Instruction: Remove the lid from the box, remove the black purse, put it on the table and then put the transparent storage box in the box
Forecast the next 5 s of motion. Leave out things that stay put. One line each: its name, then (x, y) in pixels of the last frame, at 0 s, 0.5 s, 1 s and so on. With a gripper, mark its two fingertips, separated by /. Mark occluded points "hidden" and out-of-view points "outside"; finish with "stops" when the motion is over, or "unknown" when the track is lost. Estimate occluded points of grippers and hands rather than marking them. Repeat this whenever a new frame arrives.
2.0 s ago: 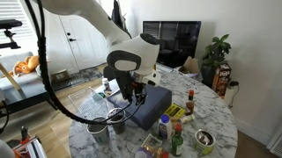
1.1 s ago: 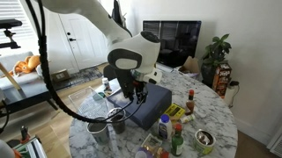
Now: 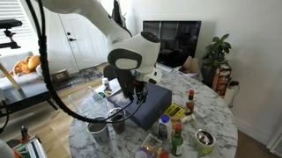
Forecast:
dark blue box lid: (140, 97) (140, 97) (140, 97) (140, 97) (140, 97) (140, 97) (140, 97) (140, 97) (140, 97) (140, 94) (137, 90)
gripper: (138, 104)/(132, 91) (137, 103)/(130, 91) (138, 104)/(131, 92) (135, 112)/(128, 97) (132, 127)/(126, 110) (134, 128)/(129, 111) (139, 127)/(136, 110) (144, 126)/(140, 109) (143, 122)/(140, 106) (143, 116)/(140, 103) (140, 106)/(139, 99)

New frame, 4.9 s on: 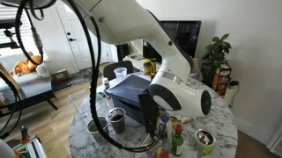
dark blue box lid: (138, 91) (136, 86) (141, 75) (151, 67) (164, 66) (172, 70) (173, 72) (174, 74) (177, 82) (178, 86) (178, 86)
gripper: (141, 108)/(140, 101) (137, 100)/(136, 94) (140, 84)/(139, 79) (149, 71)/(148, 66) (163, 67)/(161, 62) (167, 71)/(166, 67) (164, 76)/(163, 72) (167, 75)/(166, 71) (173, 77)/(169, 68) (165, 82)/(159, 72) (138, 90)/(130, 81)

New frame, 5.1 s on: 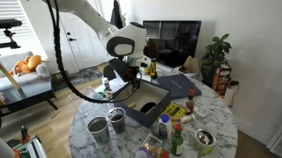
black purse: (149, 109) (149, 109) (149, 109) (149, 109) (149, 109) (149, 107) (141, 96) (131, 88) (121, 84) (114, 82) (116, 87)
gripper: (134, 92)/(126, 83) (123, 98)/(115, 90) (132, 97)/(123, 90) (146, 101)/(137, 95) (146, 106)/(142, 103) (145, 103)/(144, 103) (139, 93)/(139, 93) (118, 77)/(117, 76) (102, 73)/(102, 73) (111, 77)/(110, 77) (114, 83)/(113, 82)

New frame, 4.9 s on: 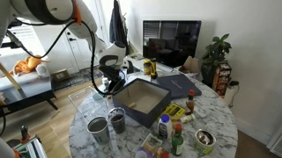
transparent storage box: (89, 105) (89, 105) (89, 105) (89, 105) (89, 105) (89, 105) (89, 105) (89, 105) (83, 106) (75, 97) (82, 76)
gripper: (113, 82)/(113, 82) (115, 81)/(111, 78) (120, 84)/(112, 77) (108, 99)/(99, 90) (100, 103)/(92, 94) (100, 110)/(91, 102) (96, 113)/(89, 106) (94, 113)/(92, 111) (91, 114)/(90, 113) (85, 106)/(84, 105) (93, 84)/(92, 84)

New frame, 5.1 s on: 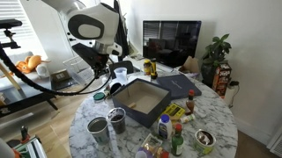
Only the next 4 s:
transparent storage box: (84, 70) (97, 72) (110, 73) (123, 75) (133, 79) (137, 87) (140, 92) (140, 95) (141, 97)
gripper: (97, 79)/(97, 78) (118, 72)/(117, 71) (124, 73)/(124, 72) (130, 76)/(129, 75) (143, 80)/(142, 79) (149, 89)/(148, 89) (150, 96)/(150, 96) (154, 91)/(147, 89) (151, 62)/(137, 59)

